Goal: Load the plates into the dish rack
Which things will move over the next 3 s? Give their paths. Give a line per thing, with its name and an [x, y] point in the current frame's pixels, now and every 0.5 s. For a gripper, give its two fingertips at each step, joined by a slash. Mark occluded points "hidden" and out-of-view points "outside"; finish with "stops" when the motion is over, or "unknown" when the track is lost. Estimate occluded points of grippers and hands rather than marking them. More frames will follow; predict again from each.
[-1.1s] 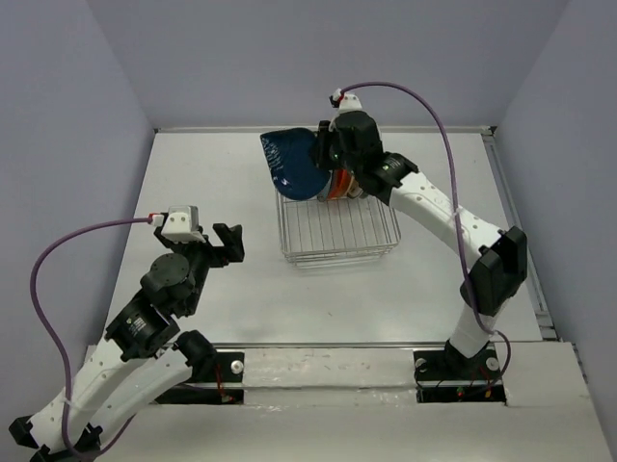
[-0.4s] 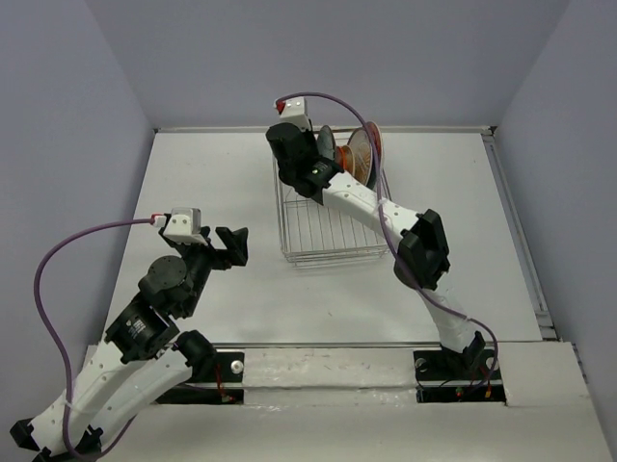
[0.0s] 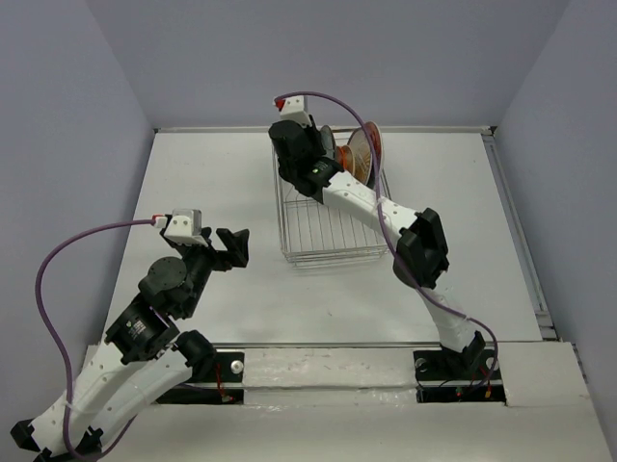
robot's right gripper: [315, 131]/[319, 131] [314, 141]/[317, 140] [312, 148]/[315, 148] [312, 155]/[316, 154] [296, 162]/[322, 160] [327, 144]/[364, 141] [432, 173]/[468, 175]

